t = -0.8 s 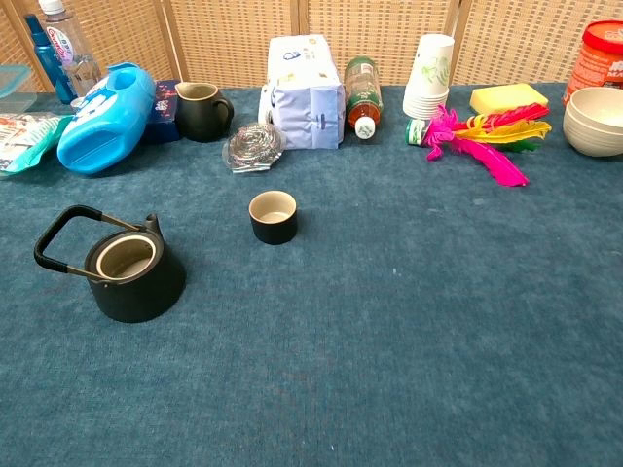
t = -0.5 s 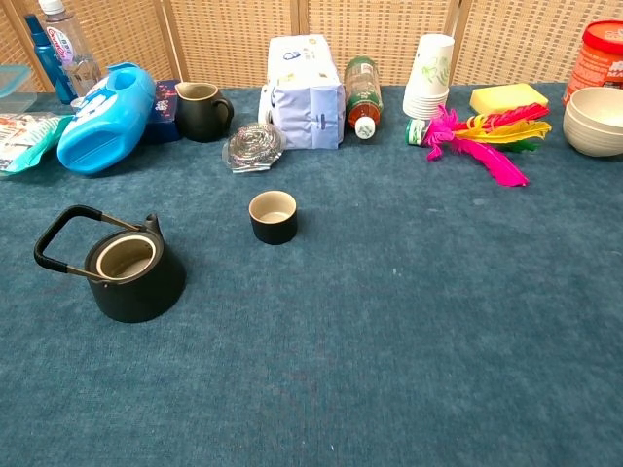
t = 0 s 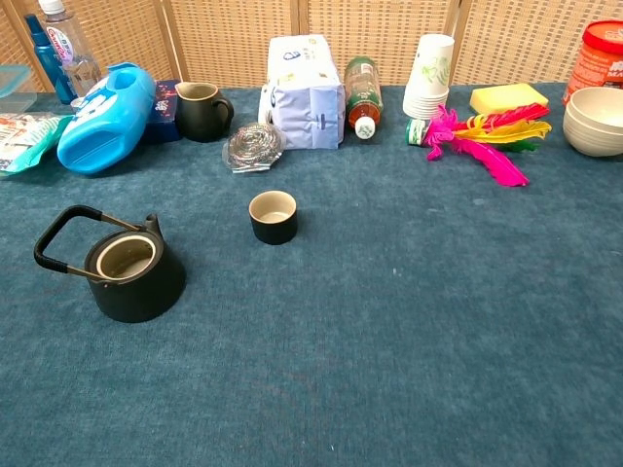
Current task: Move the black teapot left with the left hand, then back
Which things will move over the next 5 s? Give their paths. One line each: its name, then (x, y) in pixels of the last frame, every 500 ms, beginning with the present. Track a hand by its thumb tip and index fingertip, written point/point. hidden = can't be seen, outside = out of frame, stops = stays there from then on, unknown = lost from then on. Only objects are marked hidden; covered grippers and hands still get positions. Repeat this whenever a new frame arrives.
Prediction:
black teapot: (128, 270) (128, 270) (128, 270) (113, 252) (92, 233) (54, 210) (42, 201) (42, 201) (42, 201) (42, 201) (39, 212)
left robot hand: outside (58, 286)/(149, 151) (156, 305)/(243, 180) (143, 277)/(213, 159) (114, 251)/(168, 138) (34, 216)/(68, 111) (0, 175)/(12, 79) (0, 166)/(23, 81) (9, 179)/(46, 114) (23, 185)/(49, 137) (32, 186)/(45, 154)

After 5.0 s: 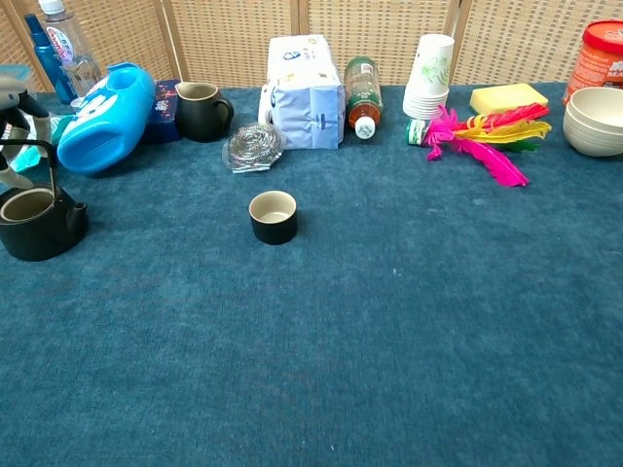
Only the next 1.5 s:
black teapot: (39, 212) (42, 204) (58, 185) (100, 170)
left robot hand: (32, 186)/(45, 154) (37, 172)/(46, 159) (51, 144)/(53, 140) (91, 124)/(87, 123)

